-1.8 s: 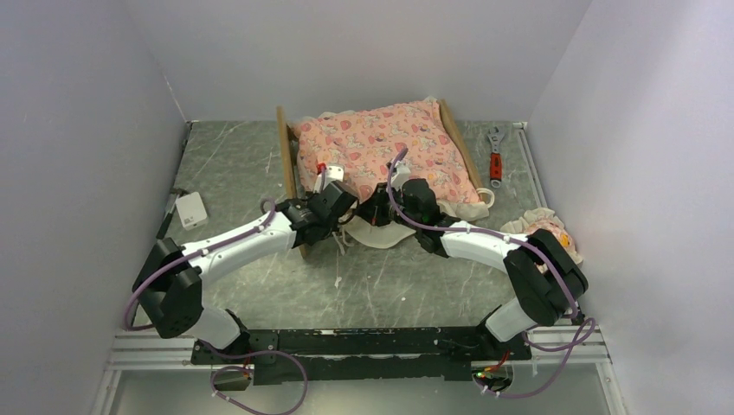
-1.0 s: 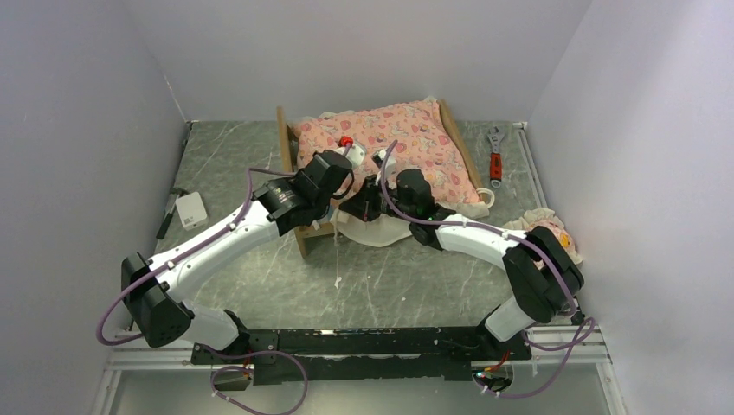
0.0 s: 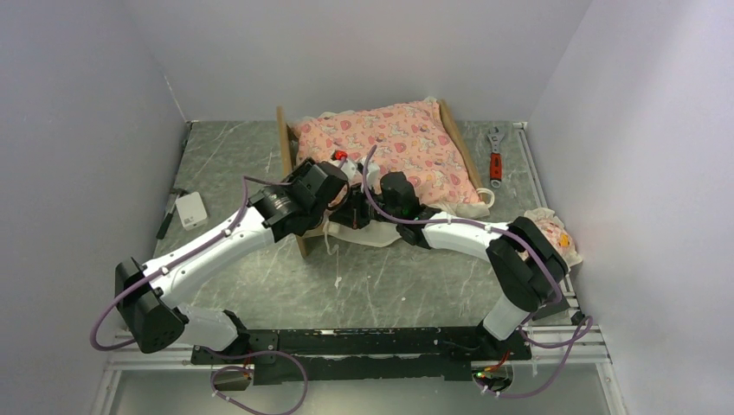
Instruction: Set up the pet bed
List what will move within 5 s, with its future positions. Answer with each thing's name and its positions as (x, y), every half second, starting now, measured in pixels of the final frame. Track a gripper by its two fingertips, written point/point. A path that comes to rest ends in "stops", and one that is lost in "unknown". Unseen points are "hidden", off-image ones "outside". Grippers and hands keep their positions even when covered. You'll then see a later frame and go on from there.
wooden pet bed frame: (380, 175) (380, 175) (386, 179) (397, 186) (408, 192) (418, 189) (424, 187) stops
pink patterned mattress with cream frill and ties: (388, 170) (388, 170) (394, 175) (404, 184) (415, 193) (424, 189) (431, 187) stops
robot's left gripper: (287, 180)/(301, 192) (266, 184)/(297, 197) (290, 197)/(291, 197) (308, 197)/(311, 198) (302, 204)/(305, 205) (318, 181)/(321, 182) (322, 173)/(336, 176) (257, 160)/(295, 163) (216, 185)/(253, 179) stops
robot's right gripper: (330, 217)/(331, 217) (329, 219)/(330, 219) (328, 219)/(329, 219) (331, 217)/(331, 217) (339, 225)/(343, 222) (345, 225)/(363, 214) (333, 254)/(346, 247) (311, 244)/(321, 239) (315, 251)/(322, 248) (321, 248)/(330, 244) (327, 243)/(337, 239)

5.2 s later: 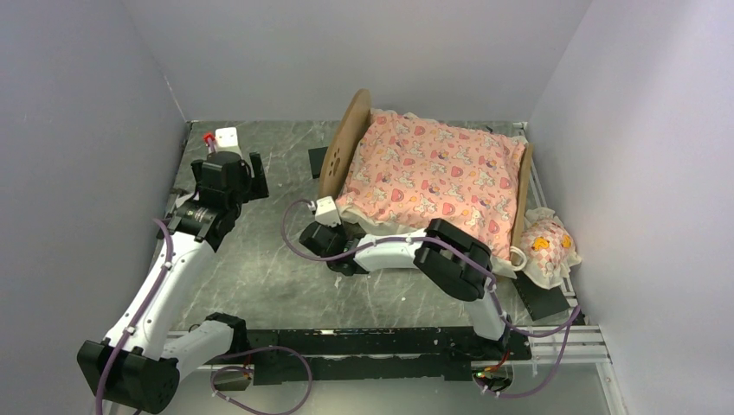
robot's left gripper: (222, 184)/(257, 179) (225, 184)/(260, 180) (227, 185)/(262, 181) (241, 195)/(274, 193) (282, 242)/(309, 239) (299, 248)/(324, 248) (306, 244)/(323, 245) (318, 247)/(318, 247) (309, 261)/(309, 261) (294, 261)/(294, 261) (285, 262)/(285, 262)
robot's right gripper: (329, 241)/(337, 238) (330, 243)/(330, 243) (293, 275)/(296, 273) (328, 268)/(342, 255) (344, 263)/(355, 255) (351, 263)/(351, 263) (349, 260)/(349, 260) (350, 254)/(351, 254) (341, 238)/(342, 238) (297, 144)/(297, 144) (278, 158)/(279, 158)

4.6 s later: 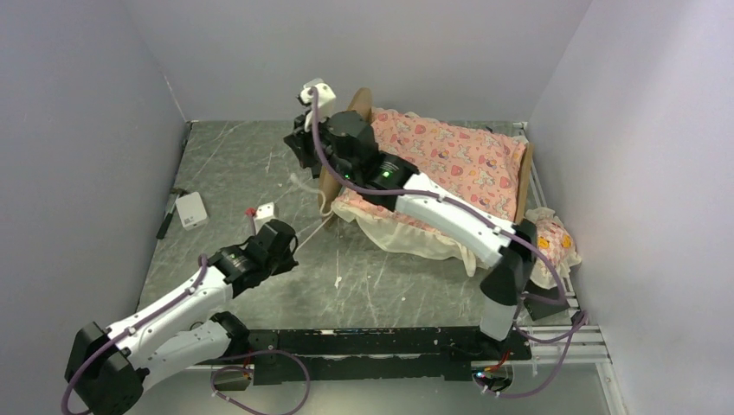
robot's left gripper: (290, 258)/(290, 258) (289, 266)/(289, 266) (296, 271)/(296, 271) (296, 249)/(296, 249) (296, 239)/(296, 239) (296, 241)/(296, 241) (301, 237)/(301, 237) (320, 225)/(320, 225) (326, 229)/(326, 229) (336, 234)/(336, 234) (344, 232)/(344, 232)
robot's right gripper: (286, 139)/(286, 139) (290, 180)/(291, 180) (334, 251)/(338, 247) (332, 242)/(337, 236) (330, 230)/(342, 226) (327, 223)/(335, 222) (331, 227)/(331, 227) (323, 229)/(323, 229) (322, 231)/(324, 229) (324, 239)/(331, 230) (342, 236)/(350, 225)

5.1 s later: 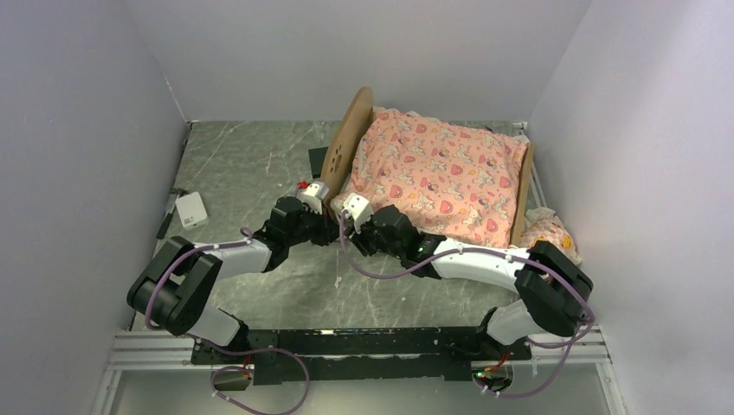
robot's left gripper: (345, 231)/(345, 231) (345, 231)/(345, 231) (345, 231)/(345, 231) (344, 231)/(344, 231) (344, 232)/(344, 232) (344, 232)/(344, 232) (343, 230)/(344, 230) (319, 227)/(329, 229) (308, 242)/(321, 242) (319, 241)/(319, 241) (284, 247)/(284, 247)

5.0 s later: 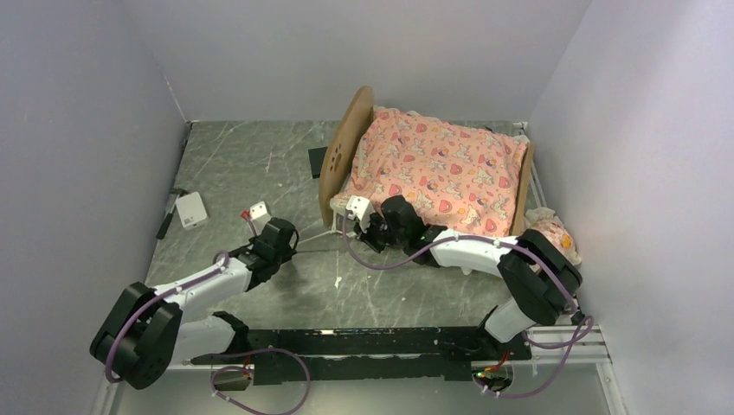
robot's left gripper: (284, 247)/(284, 247) (280, 240)/(280, 240) (285, 247)/(285, 247) (279, 257)/(279, 257) (276, 260)/(276, 260) (271, 260)/(274, 257) (225, 229)/(253, 213) (213, 227)/(247, 218) (208, 227)/(243, 218) (211, 227)/(245, 218) (220, 227)/(253, 220)
robot's right gripper: (356, 237)/(356, 237) (334, 191)/(334, 191) (339, 170)/(339, 170) (346, 169)/(346, 169) (335, 176)/(335, 176) (305, 243)/(306, 241) (336, 242)/(342, 225) (345, 231)/(348, 217) (341, 212)/(341, 211) (318, 212)/(318, 212) (307, 221)/(312, 214)

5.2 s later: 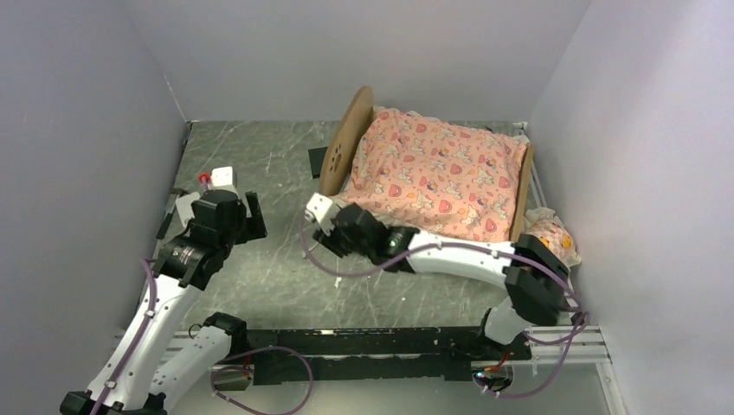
robot's left gripper: (227, 225)/(259, 220) (247, 222)/(278, 220) (248, 223)/(278, 221) (270, 222)/(296, 220) (302, 228)/(321, 221) (315, 222)/(334, 219) (330, 215)/(331, 215) (315, 207)/(315, 207) (291, 203)/(312, 201) (307, 173)/(330, 174) (324, 173)/(329, 173)
robot's right gripper: (327, 238)/(335, 225) (361, 246)/(374, 228) (372, 234)/(376, 227) (375, 230)/(375, 230) (374, 243)/(374, 243) (373, 242)/(373, 242) (374, 242)/(374, 242) (381, 245)/(381, 245) (402, 225)/(427, 206) (491, 185)/(520, 192) (514, 199)/(526, 204)

